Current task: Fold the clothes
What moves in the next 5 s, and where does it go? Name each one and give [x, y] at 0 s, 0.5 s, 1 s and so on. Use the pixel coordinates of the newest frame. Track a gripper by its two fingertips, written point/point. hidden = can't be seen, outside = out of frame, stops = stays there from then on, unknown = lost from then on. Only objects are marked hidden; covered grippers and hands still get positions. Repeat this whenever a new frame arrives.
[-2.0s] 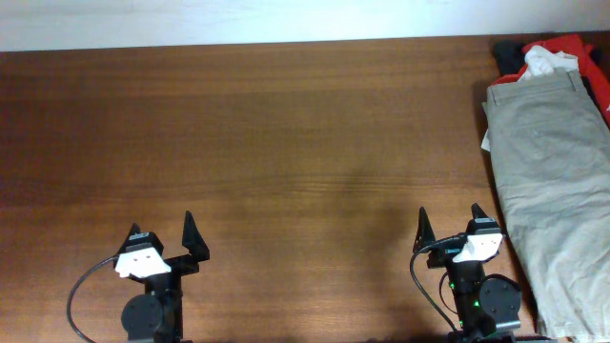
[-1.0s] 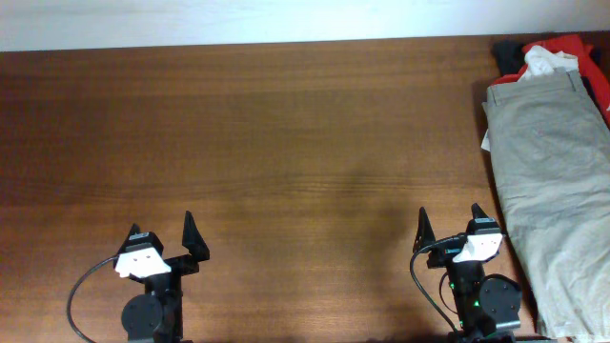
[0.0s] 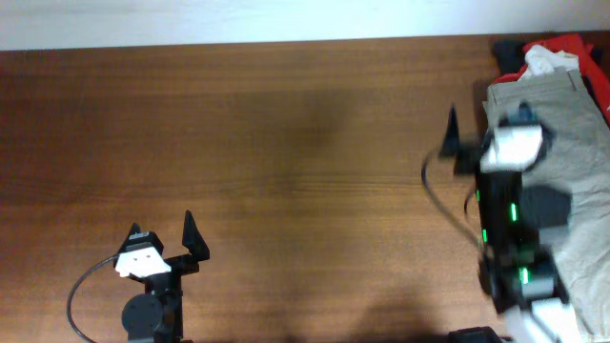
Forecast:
khaki shorts: [559, 202] [559, 202] [559, 202] [559, 202] [559, 202] [506, 185] [394, 148] [289, 158] [289, 158] [289, 158] [292, 154]
robot's right gripper: [454, 109]/[520, 104] [461, 130]/[504, 117] [471, 122]/[509, 114] [495, 120]/[520, 118] [478, 112]/[510, 111] [500, 106]/[501, 106] [422, 14]/[423, 14] [210, 93]/[251, 81] [391, 102]/[421, 109] [392, 123]/[412, 128] [405, 109]/[405, 109]

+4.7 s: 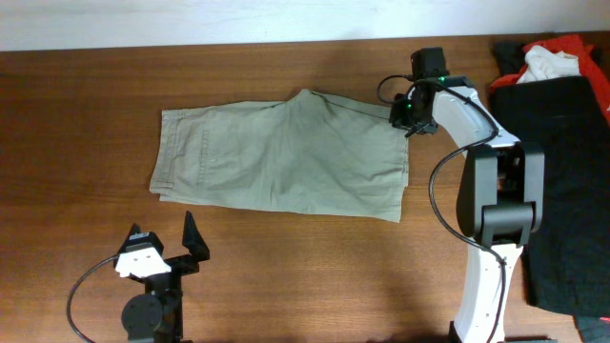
khaki shorts: [289, 158] [294, 151] [297, 148] [297, 148] [297, 148] [297, 148] [298, 148] [304, 147] [267, 132] [242, 126] [235, 131]
robot's left gripper: [138, 225]/[188, 213] [138, 225]/[188, 213] [138, 225]/[188, 213] [127, 196]/[187, 193] [117, 101]/[161, 92] [160, 167]/[193, 158] [173, 168]/[197, 161] [191, 167]/[191, 167] [161, 99]/[161, 99] [70, 82]/[70, 82] [144, 92]/[144, 92]
robot's right gripper: [397, 120]/[407, 123] [407, 92]/[407, 92] [446, 84]/[486, 98] [451, 84]/[491, 98] stops

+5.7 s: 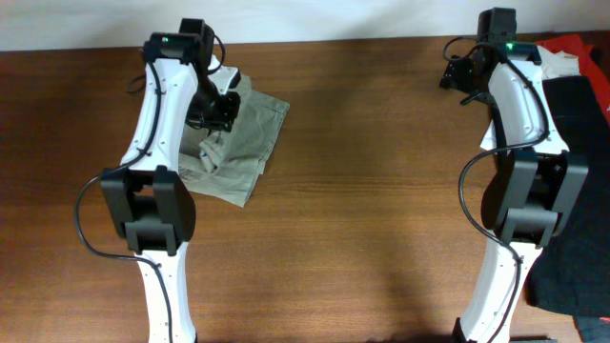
khaki shorts: [226, 139] [222, 137] [219, 134] [217, 133] [217, 133] [217, 133] [217, 133] [218, 133] [77, 139] [93, 104] [92, 89]
robot's left gripper: [229, 127]/[229, 127] [233, 122]/[246, 123] [276, 149]/[276, 149] [252, 154]/[252, 154] [271, 83]/[271, 83] [269, 95]/[293, 98] [135, 129]/[165, 115] [173, 133]/[183, 129] [14, 212]/[14, 212] [107, 156]/[111, 138] [100, 130]/[100, 130]

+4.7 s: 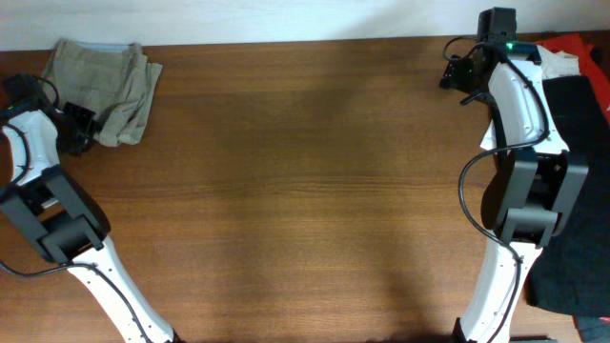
khaki shorts: [98, 92] [81, 90] [67, 92] stops
robot's left gripper: [99, 136]/[101, 130] [69, 153]/[69, 153] [83, 121]/[83, 121] [46, 129]/[53, 114] [109, 133]/[109, 133] [161, 75]/[185, 66] [148, 79]/[196, 63] stops
robot's right gripper: [452, 82]/[492, 97] [452, 82]/[492, 97] [452, 82]/[492, 97] [452, 82]/[492, 97] [452, 82]/[492, 97] [440, 87]/[479, 103] [442, 117]/[508, 127] [456, 134]/[519, 149] [438, 201]/[485, 203] [428, 207]/[475, 205] [428, 207]/[475, 205]

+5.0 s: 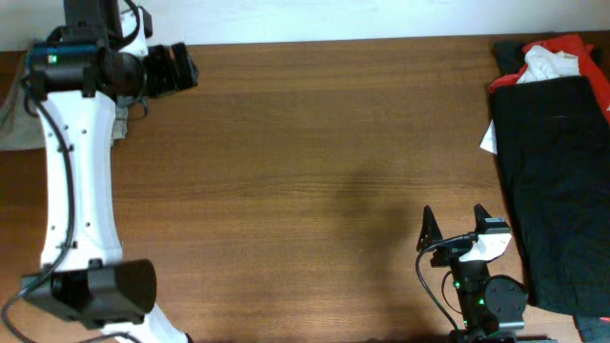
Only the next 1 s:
robot's left gripper: [149, 88]/[197, 71] [171, 205]/[221, 210] [164, 215]/[216, 219]

